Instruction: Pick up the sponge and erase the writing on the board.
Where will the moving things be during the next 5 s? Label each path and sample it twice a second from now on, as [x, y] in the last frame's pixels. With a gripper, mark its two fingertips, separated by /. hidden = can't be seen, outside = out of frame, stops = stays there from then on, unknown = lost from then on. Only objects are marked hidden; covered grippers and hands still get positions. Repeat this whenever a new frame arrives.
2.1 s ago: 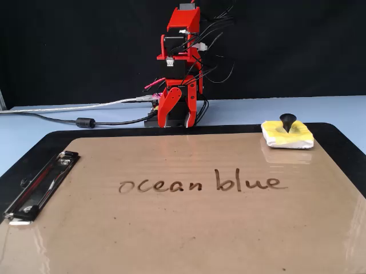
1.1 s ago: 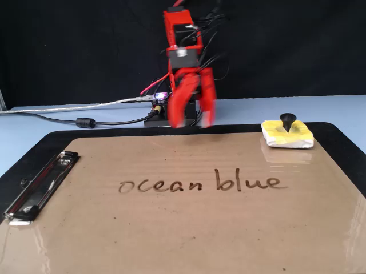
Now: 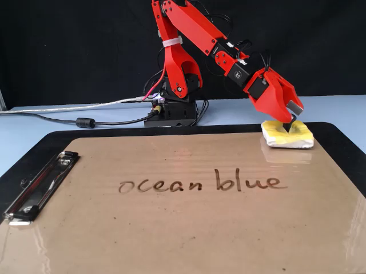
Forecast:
yellow and white sponge with black knob: [288, 134] [288, 133] [288, 133] [288, 133] [248, 145] [160, 159] [140, 157] [141, 166] [147, 175] [144, 173] [140, 178]
red robot gripper: [289, 122]/[300, 113] [290, 125]/[299, 117] [291, 129]/[299, 121] [292, 133]/[299, 126] [248, 144]/[261, 141] [149, 156]/[169, 160] [126, 158]/[143, 162] [124, 169]/[137, 171] [129, 177]/[141, 178] [125, 175]/[137, 176] [119, 179]/[132, 180]

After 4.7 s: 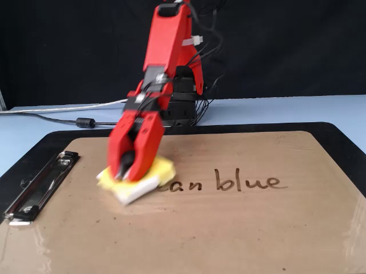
yellow and white sponge with black knob: [136, 178] [142, 178] [152, 174] [173, 163] [187, 157] [202, 171] [215, 182] [242, 187] [240, 177] [229, 165] [223, 159]
red robot gripper: [115, 179]/[127, 180] [122, 179]/[135, 180] [135, 175]/[147, 176] [161, 165]/[172, 166] [177, 162]/[189, 162] [194, 178]/[206, 177] [209, 189]/[222, 187] [240, 194]/[254, 191] [238, 183]/[252, 180] [226, 171]/[240, 168] [220, 163]/[232, 162]

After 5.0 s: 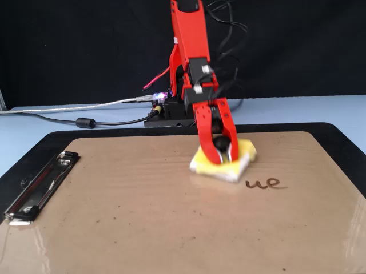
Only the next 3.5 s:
yellow and white sponge with black knob: [223, 159] [235, 151] [253, 159] [269, 162] [284, 152] [300, 138] [298, 136] [297, 134]
red robot gripper: [220, 163]/[232, 162] [234, 159]/[247, 155] [255, 167]/[268, 162] [272, 170]/[287, 164] [291, 158]/[303, 151] [310, 142]/[319, 135] [274, 141]/[301, 131] [253, 140]/[290, 129]

